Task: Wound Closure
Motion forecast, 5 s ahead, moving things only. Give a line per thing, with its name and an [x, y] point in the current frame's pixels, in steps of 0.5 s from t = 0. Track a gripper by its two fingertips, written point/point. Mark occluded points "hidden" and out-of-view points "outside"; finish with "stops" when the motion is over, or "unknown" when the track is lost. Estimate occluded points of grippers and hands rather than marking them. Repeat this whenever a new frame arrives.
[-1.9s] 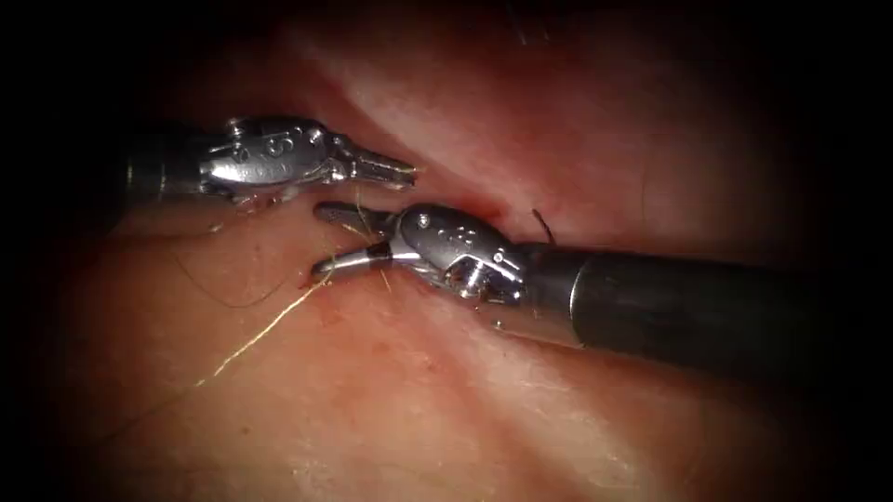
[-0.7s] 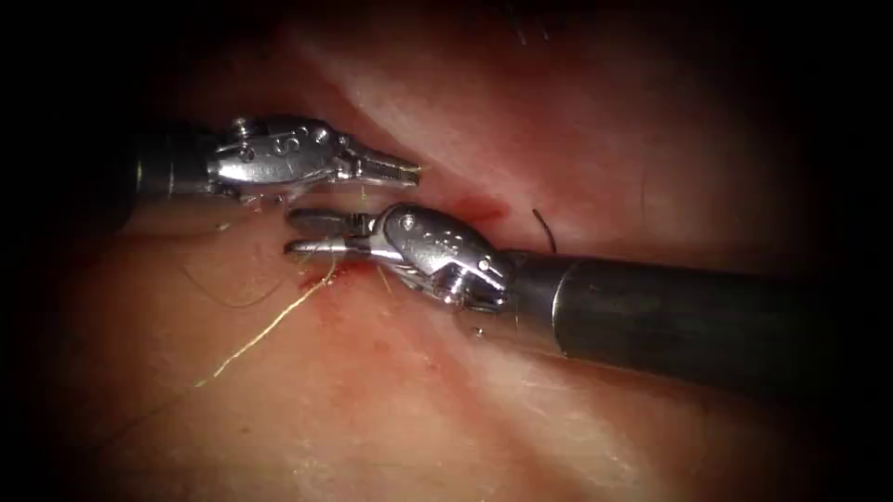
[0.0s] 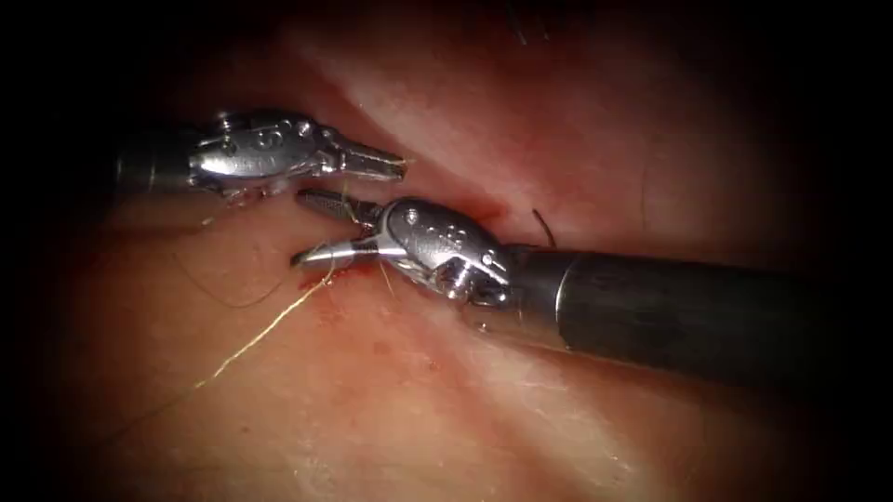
yellow thread offcut: [272, 325] [272, 325] [269, 325] [248, 307] [236, 297] [266, 310] [308, 308] [386, 353] [354, 340] [338, 346] [319, 319]
left gripper: [406, 163]/[403, 176] [366, 145]/[363, 159] [197, 184]/[195, 199] [149, 237]/[148, 251] [112, 279]/[110, 291] outside [447, 155]/[454, 220] [521, 220]/[522, 283] [403, 176]/[406, 244] [295, 142]/[305, 199] [224, 141]/[232, 199]
right gripper: [296, 195]/[292, 261] [360, 212]/[357, 276] [419, 211]/[416, 275] [460, 214]/[458, 276] [513, 215]/[512, 275] [604, 204]/[604, 264] [638, 205]/[638, 265] [635, 200]/[632, 257] [619, 208]/[617, 266] [602, 215]/[600, 273] [592, 219]/[590, 278]

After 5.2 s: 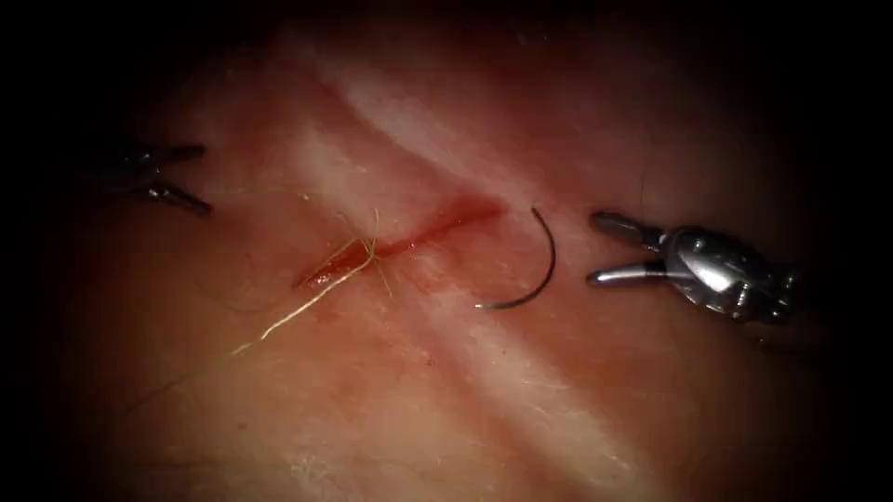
curved suture needle: [540, 275] [540, 275] [540, 275] [540, 275] [540, 275] [539, 271] [542, 251] [550, 220] [558, 218] [557, 221] [563, 224]
yellow thread offcut: [310, 300] [328, 323] [331, 333] [377, 364] [362, 356] [351, 346] [349, 347] [371, 370] [366, 387] [361, 394] [359, 397]
long yellow suture thread: [645, 202] [645, 202] [645, 202] [645, 202] [645, 202] [646, 204] [660, 226] [687, 266] [689, 270] [696, 273] [706, 280]
left gripper: [205, 149]/[211, 211] [176, 124]/[183, 191] [368, 104]/[385, 193] [509, 206]/[525, 296] [518, 253]/[535, 331] [509, 291]/[513, 317] [503, 277]/[503, 289] [506, 245]/[504, 258] [507, 240]/[506, 254] [505, 242]/[503, 256] [508, 236]/[505, 266]
right gripper: [590, 220]/[587, 279] [590, 220]/[587, 279] [613, 219]/[612, 278] [637, 212]/[633, 272] [639, 211]/[634, 272] [631, 212]/[627, 272] [624, 199]/[620, 256] [613, 170]/[612, 218] [592, 160]/[596, 206] [579, 169]/[578, 207] [560, 206]/[562, 221]

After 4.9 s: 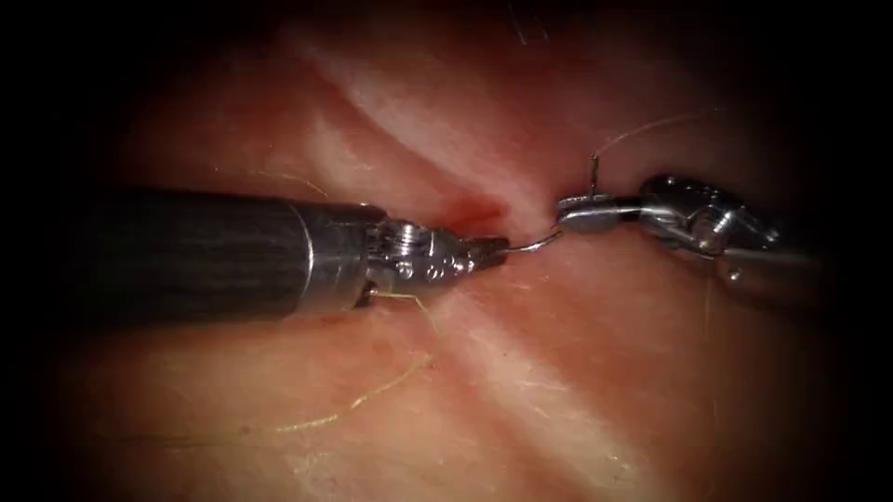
curved suture needle: [562, 224] [564, 224] [558, 263] [533, 279] [512, 281] [497, 264] [503, 238] [518, 215] [515, 206] [512, 204] [526, 199]
yellow thread offcut: [360, 399] [354, 388] [351, 367] [357, 381] [361, 406] [364, 394] [371, 385] stops
long yellow suture thread: [707, 279] [699, 286] [693, 303] [688, 324] [678, 330] [674, 331] [676, 335] [677, 336] [677, 334] [669, 332] [667, 331]
left gripper: [509, 244]/[507, 258] [505, 204]/[501, 296] [493, 190]/[509, 297] [495, 218]/[506, 308] [504, 258]/[508, 325] [508, 266]/[509, 297] [516, 240]/[516, 254] [525, 208]/[523, 221] [523, 200]/[520, 212] [520, 198]/[519, 211] [519, 185]/[527, 229]
right gripper: [558, 208]/[560, 222] [568, 201]/[569, 216] [566, 237]/[573, 252] [544, 255]/[552, 274] [523, 262]/[531, 283] [512, 256]/[522, 280] [518, 223]/[520, 272] [538, 175]/[525, 243] [550, 151]/[524, 217] [539, 152]/[514, 201] [542, 158]/[529, 184]

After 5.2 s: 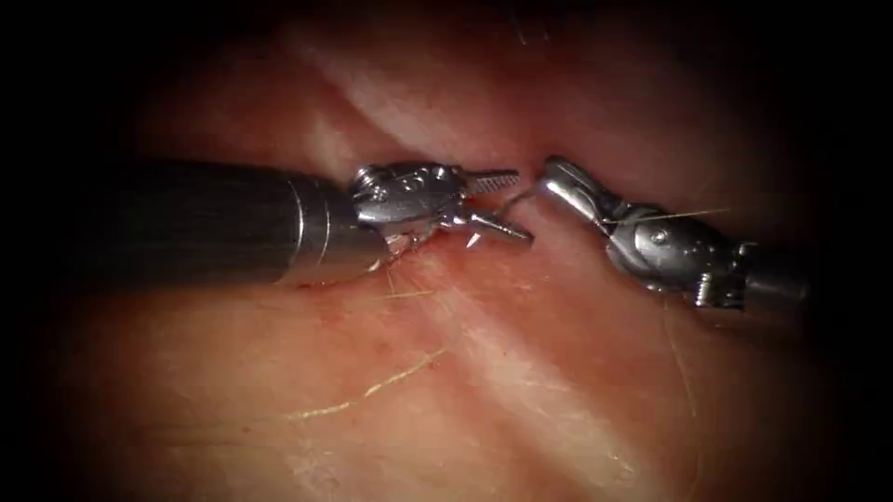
curved suture needle: [536, 197] [521, 174] [507, 151] [476, 148] [476, 154] [467, 158] [459, 175] [446, 194] [441, 208] [441, 220] [444, 218]
yellow thread offcut: [377, 385] [405, 412] [433, 439] [441, 446] [441, 446] [441, 446] [441, 446] [439, 443] stops
long yellow suture thread: [670, 330] [672, 319] [674, 308] [663, 304] [661, 304] [658, 304] [650, 300] [639, 293] stops
left gripper: [518, 177]/[532, 240] [497, 222]/[515, 293] [476, 268]/[498, 346] [479, 283]/[495, 351] [476, 282]/[493, 350] [476, 282]/[493, 350] [475, 281]/[492, 349] [473, 279]/[490, 345] stops
right gripper: [548, 160]/[541, 179] [520, 144]/[516, 161] [491, 127]/[490, 144] [459, 127]/[456, 144] [458, 135]/[457, 151] [448, 139]/[447, 155] [437, 155]/[435, 172] [420, 172]/[419, 191] [414, 186]/[414, 208] [416, 197]/[416, 220] [419, 193]/[420, 216]

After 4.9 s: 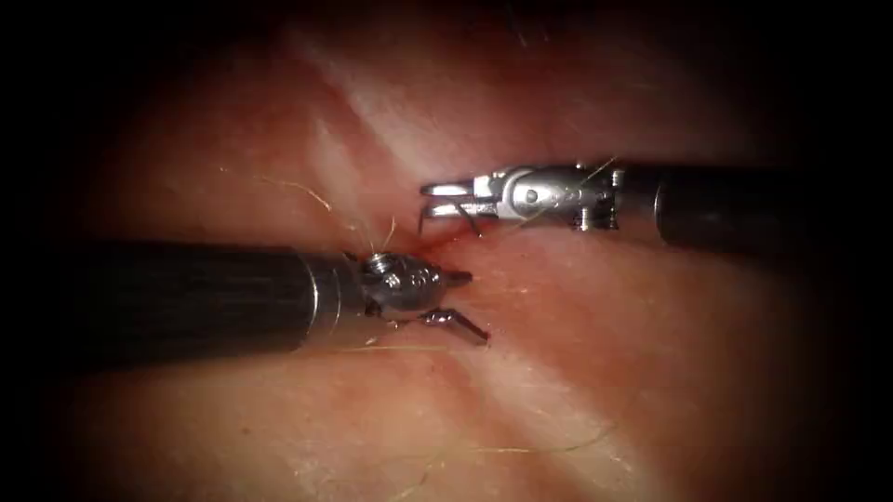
curved suture needle: [445, 215] [441, 231] [449, 208] [442, 197] [433, 193] [423, 190] [424, 198] [436, 220] [447, 233] [442, 226] [438, 219]
yellow thread offcut: [435, 439] [435, 439] [435, 439] [438, 432] [445, 434] [452, 435] [466, 399] [476, 341] stops
long yellow suture thread: [638, 293] [635, 300] [642, 294] [653, 300] [643, 292] [633, 285] [608, 273] [569, 266] stops
right gripper: [420, 190]/[421, 212] [413, 208]/[416, 230] [423, 184]/[426, 208] [412, 174]/[417, 195] [400, 169]/[405, 188] [389, 164]/[393, 180] [388, 172]/[392, 187] [400, 194]/[406, 211] [413, 203]/[423, 225] [405, 189]/[425, 224] [399, 176]/[423, 218]

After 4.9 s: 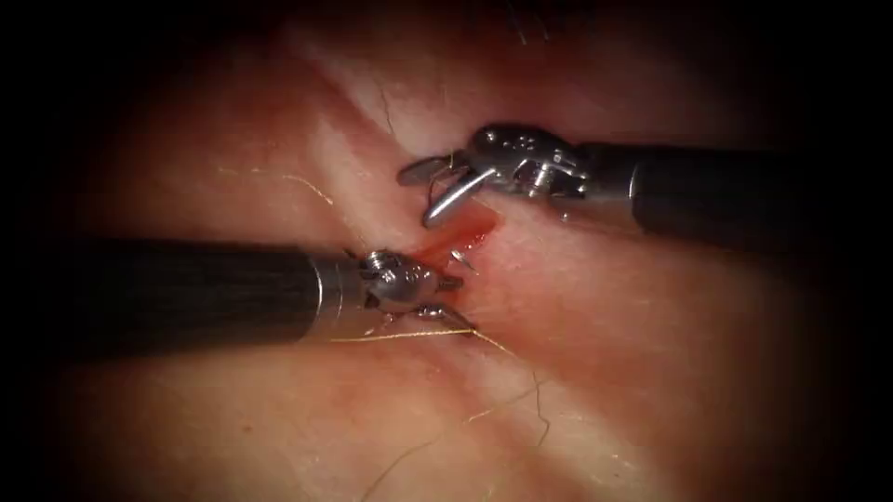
curved suture needle: [438, 220] [439, 215] [446, 221] [453, 229] [452, 228] [452, 227] [451, 226] [451, 226] [441, 226] [449, 248] [493, 286]
yellow thread offcut: [476, 339] [476, 339] [476, 339] [472, 354] [465, 380] [460, 396] stops
long yellow suture thread: [567, 266] [567, 266] [567, 266] [566, 266] [564, 266] [564, 266] [564, 266] [564, 266] [562, 266] [557, 266] [531, 254]
left gripper: [462, 282]/[474, 329] [462, 282]/[474, 329] [462, 282]/[474, 329] [474, 279]/[485, 328] [495, 276]/[502, 327] [509, 262]/[511, 317] [502, 247]/[501, 299] [495, 238]/[492, 280] [489, 244]/[487, 265] [501, 270]/[500, 283] [548, 313]/[546, 328]
right gripper: [399, 177]/[426, 223] [401, 170]/[413, 196] [404, 183]/[411, 199] [438, 185]/[449, 207] [486, 169]/[504, 200] [513, 169]/[534, 208] [505, 184]/[526, 223] [500, 194]/[520, 232] stops

